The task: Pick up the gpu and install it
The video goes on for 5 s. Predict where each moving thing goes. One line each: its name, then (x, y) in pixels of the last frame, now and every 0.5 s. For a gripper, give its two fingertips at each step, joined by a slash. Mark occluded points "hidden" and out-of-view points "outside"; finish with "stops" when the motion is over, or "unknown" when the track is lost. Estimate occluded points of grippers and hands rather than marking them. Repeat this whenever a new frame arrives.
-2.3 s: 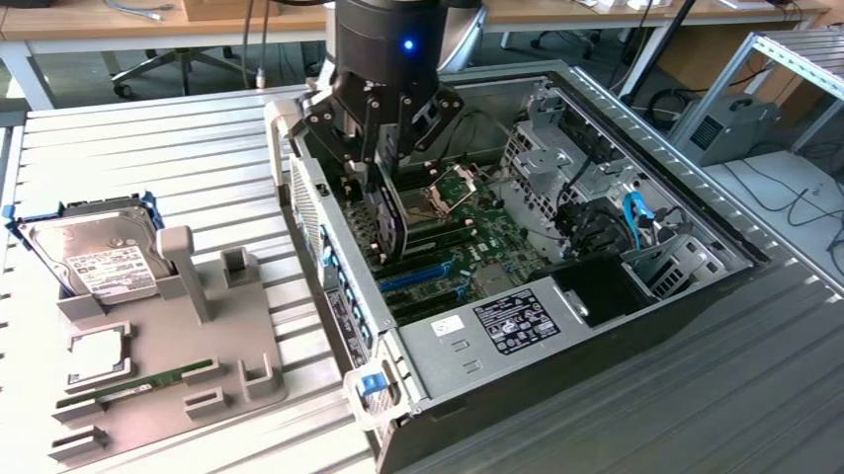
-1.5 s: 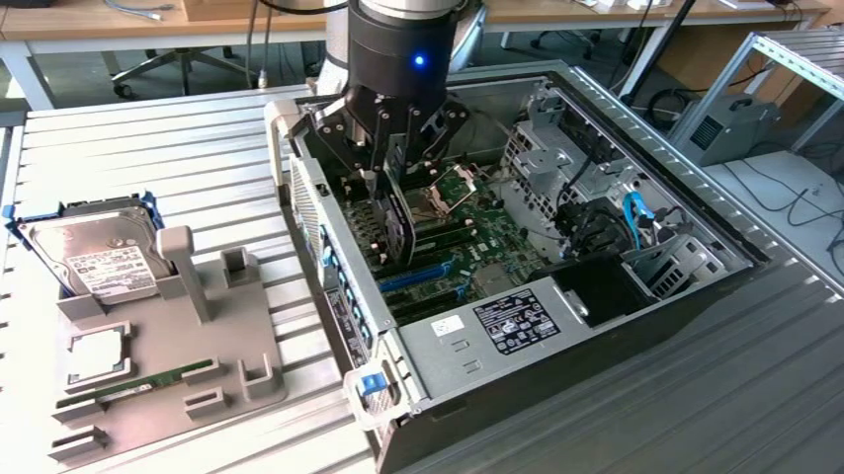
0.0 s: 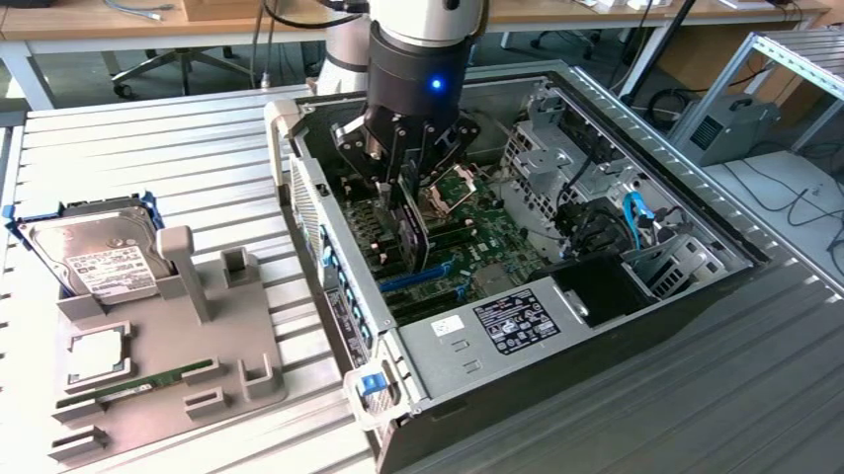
graphics card with black fan: (410, 209) (416, 210) (423, 210) (429, 208) (433, 207) (437, 206) (440, 205) (444, 205) (447, 204) stops
gripper: (410, 201)/(394, 204) (415, 203)/(400, 206) (422, 203)/(407, 205) (429, 202)/(414, 205) (434, 201)/(420, 204) (440, 201)/(426, 204) (444, 201)/(430, 203) (446, 200)/(433, 203) (448, 199)/(435, 203) stops

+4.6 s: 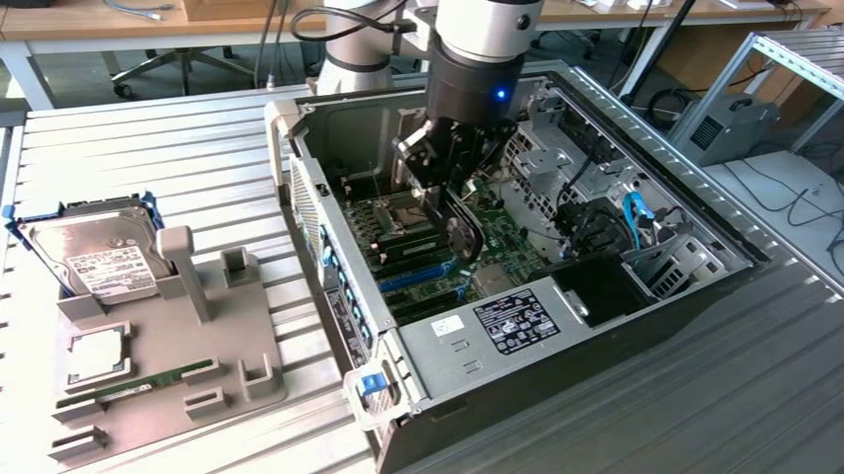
graphics card with black fan: (450, 201) (453, 201) (457, 199) (462, 198) (467, 196) (472, 194) (477, 193) (483, 191) (489, 189) stops
gripper: (450, 198)/(438, 203) (452, 198)/(440, 203) (456, 196)/(445, 202) (462, 195)/(451, 201) (472, 193)/(462, 199) (483, 191)/(473, 197) (488, 190)/(479, 196) (493, 189)/(483, 194) (501, 185)/(491, 190) (507, 181)/(498, 186) (507, 181)/(498, 186)

